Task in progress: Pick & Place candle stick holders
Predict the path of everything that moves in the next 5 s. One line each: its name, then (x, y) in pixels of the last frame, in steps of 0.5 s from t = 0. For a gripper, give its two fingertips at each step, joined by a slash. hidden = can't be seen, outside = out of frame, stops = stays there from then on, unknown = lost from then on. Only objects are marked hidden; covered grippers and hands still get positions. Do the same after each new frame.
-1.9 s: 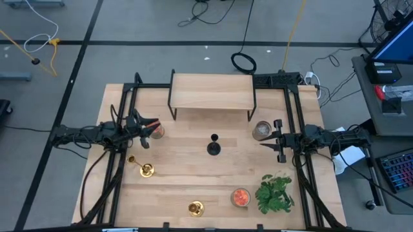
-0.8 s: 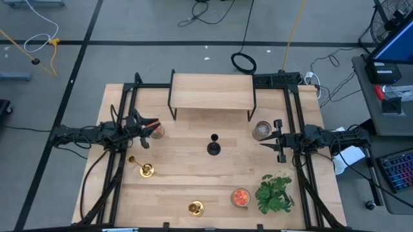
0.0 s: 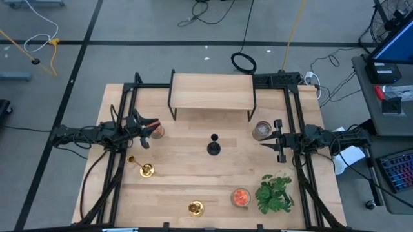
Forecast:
orange candle in glass jar: (156, 129) (156, 129) (156, 129) (156, 129) (156, 129) (156, 129) (156, 129) hidden hidden hidden (181, 107)
robot's left gripper: (159, 120)/(160, 124) (159, 120)/(160, 124) (159, 121)/(161, 125) (156, 124)/(156, 129) (156, 127)/(157, 131) (159, 124)/(163, 133) (156, 126)/(159, 131) (158, 129)/(158, 130) (157, 130)/(157, 130) (162, 129)/(162, 129) (184, 109)/(184, 109)
robot's right gripper: (259, 145)/(259, 142) (259, 145)/(259, 142) (260, 144)/(260, 141) (274, 128)/(274, 125) (269, 133)/(268, 125) (259, 132)/(259, 122) stops

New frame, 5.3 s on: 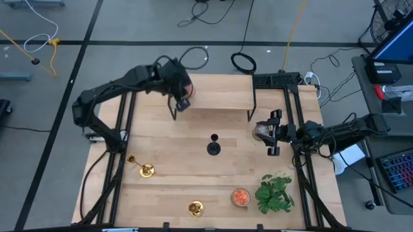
orange candle in glass jar: (186, 88) (184, 86) (182, 83) stops
grey candle in glass jar: (261, 131) (261, 131) (261, 131) (261, 131) (261, 131) (261, 131) (261, 131) (261, 131) (262, 131) (259, 132) (237, 135)
robot's left gripper: (187, 92)/(187, 92) (183, 83)/(183, 83) (184, 79)/(185, 80) (187, 77)/(187, 77) (177, 73)/(178, 75) (159, 92)/(159, 94) (168, 111)/(168, 112) (169, 113)/(169, 114) stops
robot's right gripper: (256, 133)/(257, 123) (255, 133)/(255, 123) (254, 134)/(255, 124) (254, 134)/(254, 124) (249, 132)/(250, 123) (235, 135)/(236, 126) (251, 136)/(254, 129) (257, 137)/(260, 130) (260, 135)/(261, 131) (256, 136)/(256, 136) (236, 143)/(236, 143)

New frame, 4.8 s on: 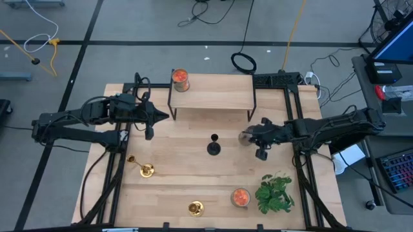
grey candle in glass jar: (248, 137) (221, 133) (220, 115) (218, 97) (218, 82) (219, 82) (220, 82) (220, 83) (219, 83) (216, 83) (214, 82)
robot's right gripper: (248, 139)/(248, 139) (225, 138)/(225, 138) (210, 96)/(210, 96) (213, 87)/(213, 87) (215, 84)/(215, 84) (215, 82)/(215, 82) (213, 83)/(215, 80) (225, 86)/(229, 79) (222, 91)/(226, 83) (219, 89)/(223, 80) (225, 95)/(230, 85)

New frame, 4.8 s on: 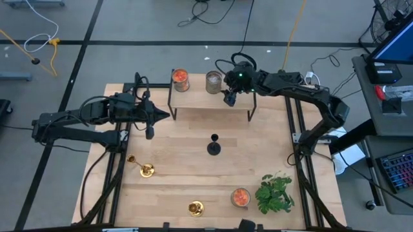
orange candle in glass jar: (241, 198) (241, 198) (241, 198) (241, 198) (240, 191) (238, 178) (237, 166) (235, 114) (239, 87) (242, 87) (243, 86)
robot's right gripper: (221, 90)/(225, 81) (227, 131)/(229, 120) (243, 177)/(244, 165) (245, 191)/(247, 180) (242, 191)/(244, 184) (243, 182)/(243, 182) (239, 153)/(239, 153) (237, 96)/(237, 96) (246, 75)/(246, 75) (245, 78)/(245, 77) (243, 71)/(244, 70)

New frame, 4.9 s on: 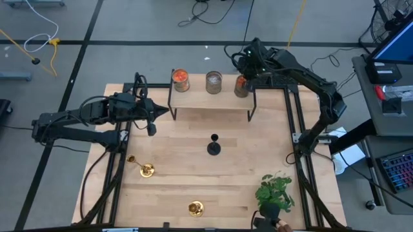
robot's right gripper: (243, 74)/(243, 73) (242, 74)/(244, 70) (239, 102)/(240, 100) (240, 96)/(240, 96) (242, 89)/(242, 89) (238, 94)/(238, 94) (217, 102)/(217, 102) (211, 94)/(211, 94) (213, 86)/(213, 86) (213, 84)/(213, 84) (208, 103)/(208, 103)

